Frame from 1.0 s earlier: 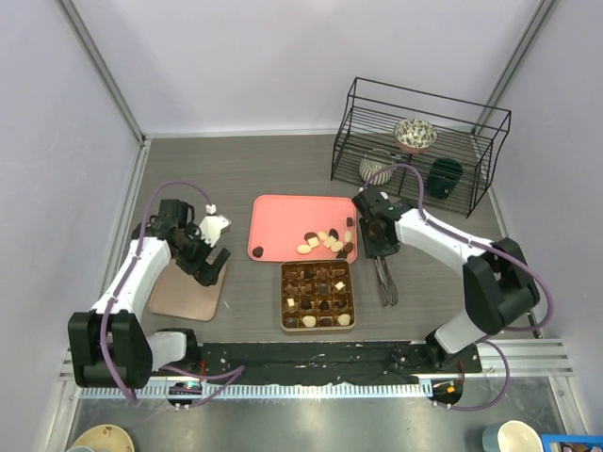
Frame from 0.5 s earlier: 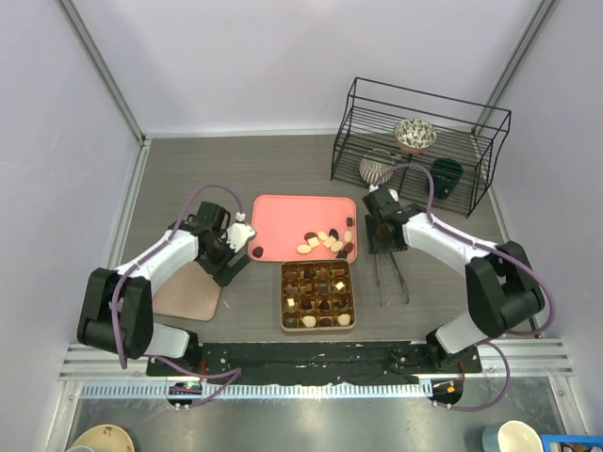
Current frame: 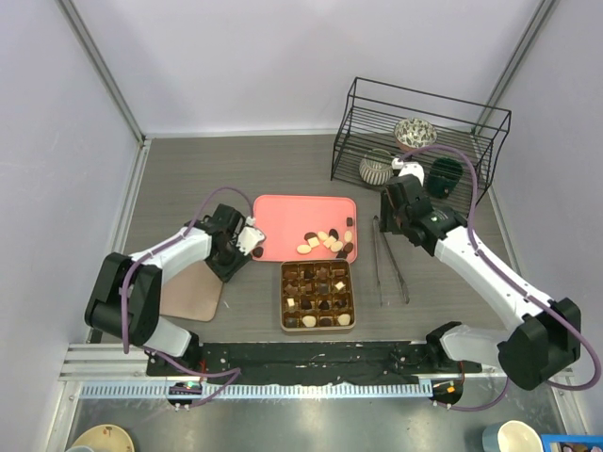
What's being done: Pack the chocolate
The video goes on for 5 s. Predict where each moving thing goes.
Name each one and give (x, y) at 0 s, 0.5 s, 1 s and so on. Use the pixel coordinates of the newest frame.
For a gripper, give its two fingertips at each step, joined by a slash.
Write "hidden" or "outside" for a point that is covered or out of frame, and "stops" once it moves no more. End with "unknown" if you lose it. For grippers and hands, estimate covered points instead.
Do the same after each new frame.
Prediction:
gold tin lid: (188, 287) (195, 282) (188, 263) (232, 219) (277, 272) (288, 294) (290, 306) (294, 309) (295, 309) (313, 306) (317, 278)
robot's left gripper: (221, 272)/(228, 280) (219, 286)/(220, 286) (212, 267)/(212, 268) (250, 237)/(251, 237) (283, 306)/(283, 306) (278, 330)/(278, 330) (278, 342)/(278, 342) (279, 347)/(279, 348) (266, 301)/(265, 303) (181, 154)/(211, 185) (180, 197)/(211, 216)
robot's right gripper: (387, 221)/(406, 221) (384, 221)/(402, 220) (361, 214)/(383, 207) (315, 265)/(330, 228) (324, 281)/(329, 244) (327, 305)/(321, 273) (316, 307)/(312, 282) (304, 313)/(301, 303) (295, 305)/(294, 301) (313, 300)/(314, 296) (324, 251)/(325, 252)

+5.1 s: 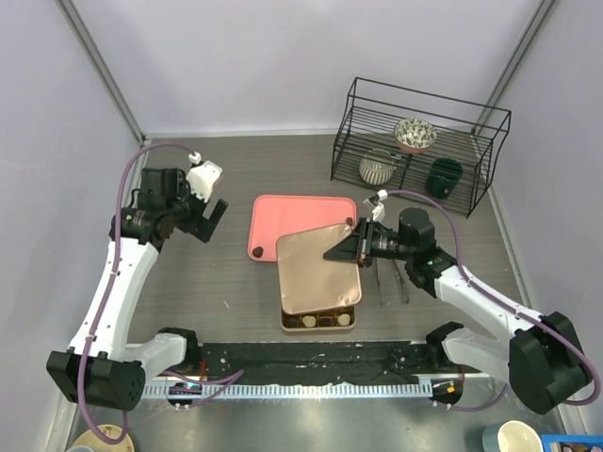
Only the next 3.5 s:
gold tin lid: (318, 269) (323, 276) (327, 283) (326, 284) (325, 284) (324, 286) (321, 289) (319, 292)
robot's left gripper: (185, 206)/(215, 225) (198, 217)/(226, 237) (201, 222)/(228, 242) (203, 223)/(229, 244) (203, 227)/(229, 247) (203, 232)/(229, 254) (204, 236)/(229, 257) (202, 237)/(228, 257)
robot's right gripper: (325, 256)/(326, 256) (327, 268)/(328, 269) (326, 269)/(345, 277) (337, 270)/(364, 273) (344, 256)/(370, 260) (338, 250)/(355, 252) (336, 263)/(352, 265) (329, 253)/(362, 254)

